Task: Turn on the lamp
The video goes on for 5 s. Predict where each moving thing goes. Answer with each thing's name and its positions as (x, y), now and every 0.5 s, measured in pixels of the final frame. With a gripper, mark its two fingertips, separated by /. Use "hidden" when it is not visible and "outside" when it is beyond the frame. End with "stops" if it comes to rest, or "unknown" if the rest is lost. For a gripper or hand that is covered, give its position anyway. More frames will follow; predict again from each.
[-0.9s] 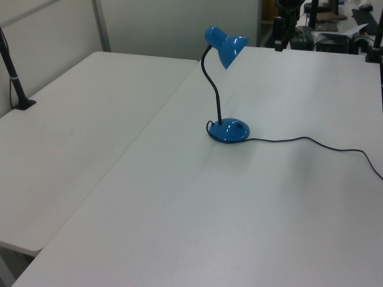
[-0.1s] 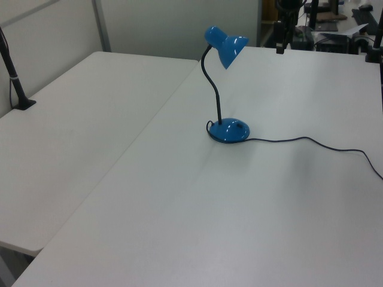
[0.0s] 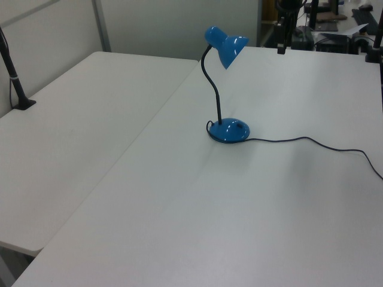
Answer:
gripper: (286, 46)/(281, 53) (285, 56)/(284, 56) (277, 88)/(276, 89) (269, 109)/(269, 110) (254, 116)/(253, 117) (244, 117)/(244, 118) (240, 118)/(240, 119) (237, 121)/(237, 122) (236, 122)/(235, 123) (240, 122)/(239, 123) (269, 106)/(268, 108)

